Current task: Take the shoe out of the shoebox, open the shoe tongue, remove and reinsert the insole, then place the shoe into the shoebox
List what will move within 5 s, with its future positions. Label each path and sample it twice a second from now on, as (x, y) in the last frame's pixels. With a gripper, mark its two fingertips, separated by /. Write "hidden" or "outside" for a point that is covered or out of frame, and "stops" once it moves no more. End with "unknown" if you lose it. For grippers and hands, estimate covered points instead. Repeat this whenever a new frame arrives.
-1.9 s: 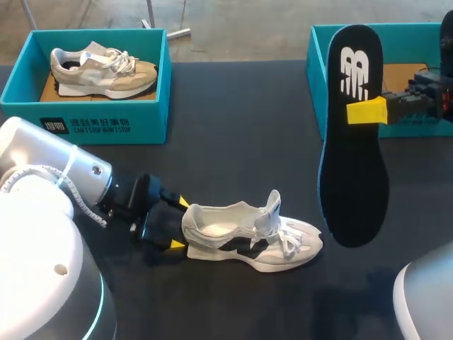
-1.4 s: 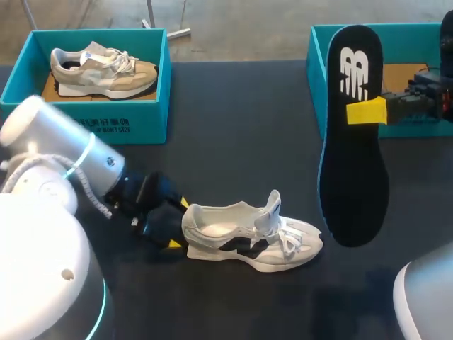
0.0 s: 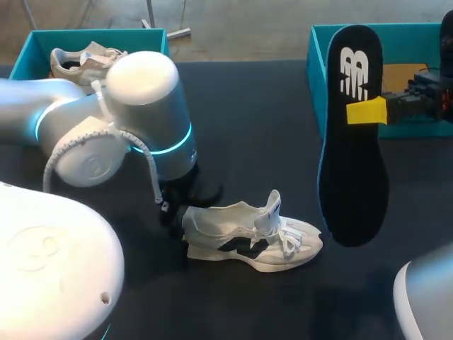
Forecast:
white sneaker: (252, 237) (252, 237) (252, 236) (252, 236) (252, 236) (253, 234) (254, 230) (247, 227) (233, 228) (228, 237) (225, 256)
robot's left gripper: (194, 204)/(182, 237) (212, 188)/(199, 222) (226, 183)/(213, 217) (243, 182)/(231, 215) (247, 191)/(239, 217) (249, 203)/(246, 215) (251, 205)/(250, 207) (242, 203)/(241, 204) (236, 201)/(234, 202) (234, 209)/(232, 209) (234, 230)/(232, 230)

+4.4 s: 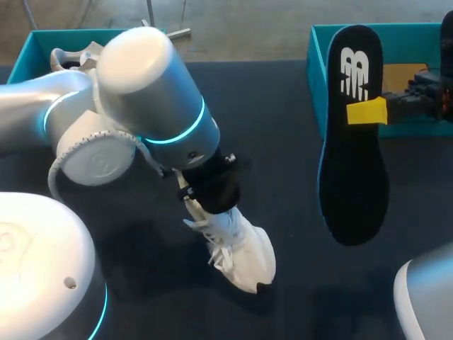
white sneaker: (229, 232) (224, 254) (231, 264) (238, 270) (242, 269) (245, 266) (248, 263) stops
robot's left gripper: (232, 204)/(230, 205) (233, 226)/(231, 226) (242, 240)/(240, 240) (249, 243)/(247, 243) (256, 244)/(254, 244) (263, 244)/(256, 245) (280, 233)/(257, 236) (290, 191)/(254, 205) (277, 150)/(250, 174) (259, 132)/(242, 162) (242, 121)/(235, 153)

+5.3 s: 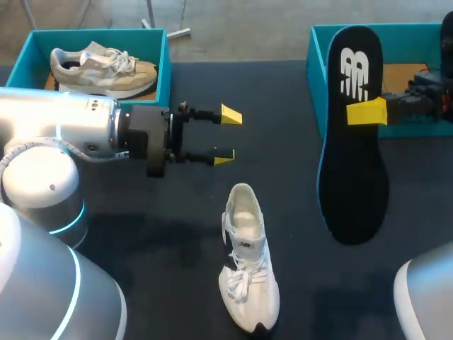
black and blue insole: (353, 139) (358, 123) (350, 88) (342, 75) (335, 85) (330, 92) (319, 98) (302, 108) (296, 111) (292, 112) (292, 111)
robot's left gripper: (240, 122)/(234, 154) (240, 122)/(233, 154) (240, 122)/(233, 154) (240, 122)/(233, 154) (240, 122)/(233, 154) (240, 122)/(233, 154) (240, 116)/(238, 148) (257, 101)/(254, 133) (259, 100)/(256, 133) (274, 92)/(269, 125) (287, 94)/(280, 126)
robot's right gripper: (346, 116)/(346, 116) (354, 93)/(354, 93) (344, 53)/(344, 53) (336, 41)/(335, 41) (330, 49)/(329, 50) (319, 60)/(319, 61) (310, 67)/(310, 68) (291, 78)/(291, 79) (291, 78)/(291, 79) (283, 81)/(283, 82) (283, 81)/(283, 82)

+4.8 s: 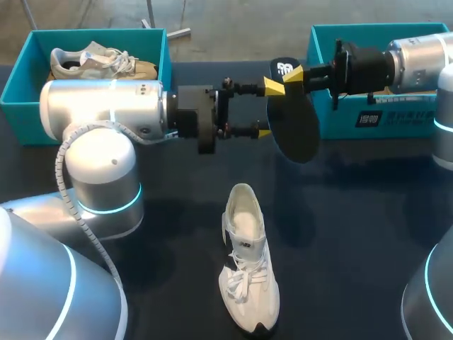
black and blue insole: (292, 111) (292, 111) (293, 109) (293, 108) (294, 108) (297, 108) (283, 116) (259, 123) (242, 133) (246, 123) (234, 106)
robot's left gripper: (283, 92)/(277, 125) (286, 97)/(282, 123) (289, 101)/(286, 113) (287, 106)/(286, 109) (289, 103)/(288, 108) (292, 106)/(291, 108) (279, 112)/(279, 114) (250, 119)/(250, 121) (237, 127)/(237, 130) (237, 118)/(237, 121) (228, 105)/(228, 107)
robot's right gripper: (283, 81)/(283, 82) (283, 81)/(283, 82) (283, 81)/(283, 82) (283, 81)/(283, 82) (283, 81)/(283, 82) (284, 79)/(284, 82) (293, 73)/(291, 104) (304, 80)/(301, 117) stops

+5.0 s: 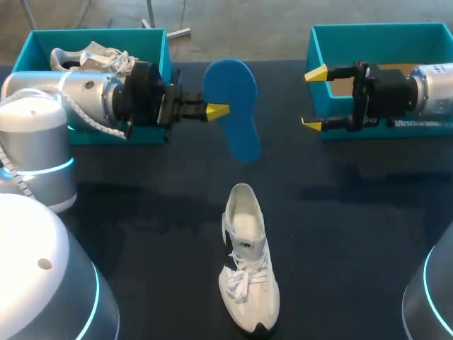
black and blue insole: (234, 106) (236, 111) (239, 117) (241, 122) (247, 131) (251, 131) stops
robot's left gripper: (228, 105)/(228, 107) (220, 106)/(219, 107) (227, 103)/(226, 103) (235, 106)/(235, 105) (240, 113)/(240, 111) (244, 113)/(244, 110) stops
robot's right gripper: (305, 81)/(302, 119) (305, 81)/(302, 119) (305, 81)/(302, 119) (305, 81)/(302, 119) (305, 81)/(302, 119) (305, 81)/(302, 119) (301, 80)/(304, 116) (290, 52)/(309, 90) (267, 39)/(302, 69) (246, 46)/(292, 64) (221, 63)/(271, 72)

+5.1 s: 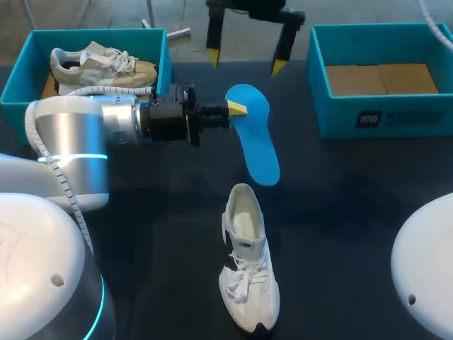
black and blue insole: (253, 133) (253, 133) (253, 133) (253, 134) (253, 134) (253, 134) (253, 134) (246, 119) (234, 98) (233, 79) (233, 74)
robot's left gripper: (246, 113)/(246, 110) (246, 113)/(246, 111) (246, 113)/(246, 111) (246, 113)/(246, 111) (246, 113)/(246, 111) (246, 113)/(246, 111) (246, 113)/(246, 111) (240, 101)/(240, 99) (228, 91)/(228, 90) (229, 80)/(230, 81) (229, 76)/(230, 78)
robot's right gripper: (217, 67)/(267, 74) (209, 70)/(259, 77) (234, 63)/(282, 79) (257, 57)/(296, 82) (266, 58)/(295, 92) (278, 66)/(296, 103) (285, 75)/(293, 113) stops

